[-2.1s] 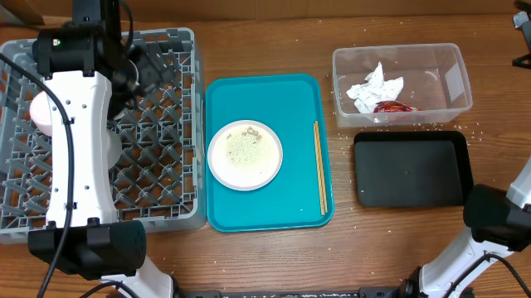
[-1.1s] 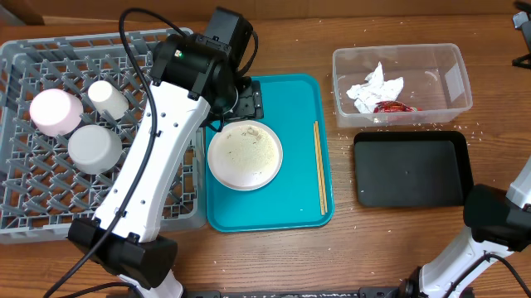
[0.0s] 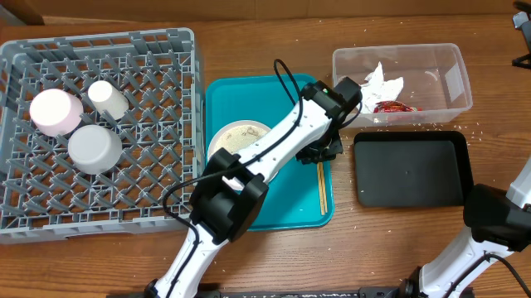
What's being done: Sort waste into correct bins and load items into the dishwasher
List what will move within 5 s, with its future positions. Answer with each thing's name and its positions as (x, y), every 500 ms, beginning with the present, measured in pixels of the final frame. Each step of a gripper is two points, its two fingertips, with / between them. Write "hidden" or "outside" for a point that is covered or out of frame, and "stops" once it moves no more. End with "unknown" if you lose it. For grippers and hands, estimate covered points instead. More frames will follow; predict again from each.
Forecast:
wooden chopstick: (319, 169) (319, 169) (319, 169) (319, 169) (319, 169) (314, 164) (309, 159) (295, 145) (214, 107) (173, 97) (171, 98)
robot's left gripper: (309, 160)/(319, 158) (311, 161)/(319, 159) (310, 158)/(319, 156) (309, 158)/(318, 157) (310, 157)/(319, 156) (307, 160)/(317, 159) (312, 163)/(312, 163) (297, 130)/(297, 130) (203, 77)/(203, 77) (168, 73)/(168, 73) (162, 74)/(177, 72)

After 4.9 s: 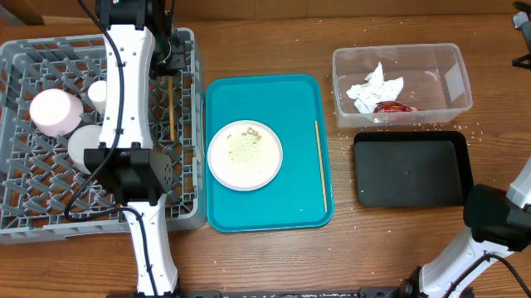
wooden chopstick: (321, 166) (321, 166) (321, 166) (321, 166) (321, 166) (321, 166) (321, 166) (321, 166) (315, 166) (308, 166) (256, 111)
robot's left gripper: (166, 73)/(173, 73) (173, 78)/(192, 75) (230, 84)/(246, 82) (307, 104)/(320, 105) (316, 145)/(327, 146) (314, 143)/(324, 144) (312, 142)/(322, 142) (311, 143)/(320, 143) (314, 142)/(314, 142) (308, 136)/(308, 136) (248, 75)/(248, 75)

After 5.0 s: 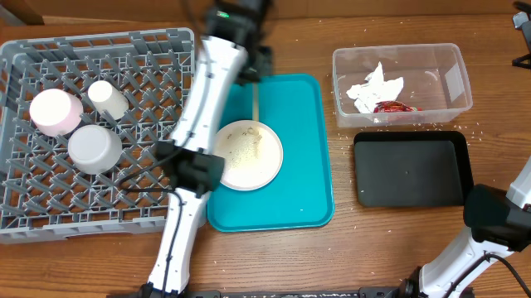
wooden chopstick: (256, 111) (181, 98) (175, 105) (186, 119) hidden hidden hidden hidden hidden hidden hidden
robot's left gripper: (248, 75)/(248, 75) (165, 59)/(165, 59) (175, 75)/(175, 75) (173, 78)/(190, 75) (161, 81)/(197, 74) (143, 48)/(191, 36) (166, 82)/(215, 77) (199, 135)/(245, 134) (232, 135)/(280, 135) (269, 145)/(295, 146) (256, 151)/(281, 152)

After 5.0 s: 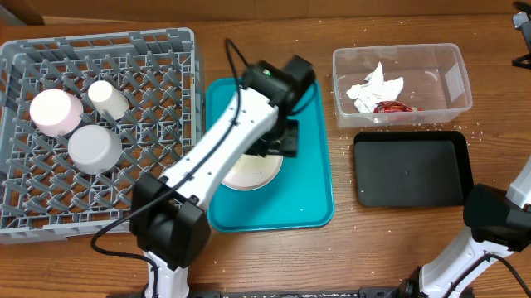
white plate with food scraps: (245, 155) (245, 155) (245, 155) (245, 155) (245, 155) (245, 155) (245, 155) (245, 155) (245, 155) (251, 158) (272, 165)
robot's left gripper: (256, 151)/(281, 152) (136, 126)/(178, 108) (93, 136)/(132, 111) (85, 137)/(123, 109) stops
robot's right gripper: outside outside (507, 21)/(523, 72) (393, 29)/(428, 64) (303, 76)/(347, 90) (291, 109)/(325, 116) (295, 128)/(324, 134) (295, 139)/(295, 139) (274, 158)/(274, 158) (282, 166)/(282, 166) (313, 160)/(313, 160)

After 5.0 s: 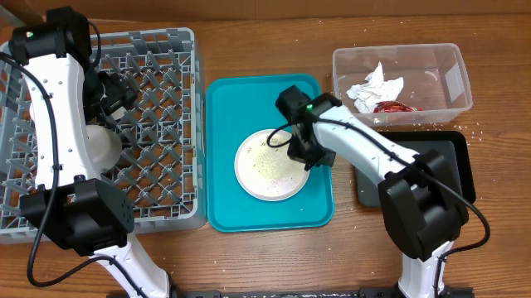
robot's right gripper: (313, 160)/(313, 160) (254, 163)/(280, 158) (224, 188)/(250, 175) (239, 186)/(249, 181) (242, 185)/(247, 182) (246, 184)/(246, 184) (249, 185)/(253, 183) (231, 172)/(246, 165) (234, 175)/(250, 169) (244, 186)/(259, 181) (244, 186)/(260, 181)

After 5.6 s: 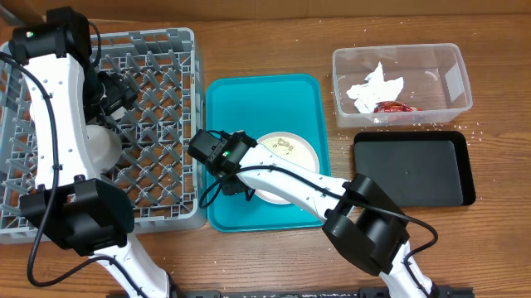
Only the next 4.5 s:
white plate with food scraps: (282, 168) (282, 168) (282, 168) (282, 168) (283, 171) (289, 172) (293, 170) (292, 161) (294, 153) (304, 148)
robot's right gripper: (240, 182)/(256, 177) (238, 180)/(255, 176) (243, 185)/(259, 181) (244, 190)/(260, 186) (250, 188)/(252, 188) (256, 185)/(256, 185) (263, 176)/(263, 176) (266, 173)/(267, 173) (261, 162)/(261, 162) (272, 153)/(272, 153)

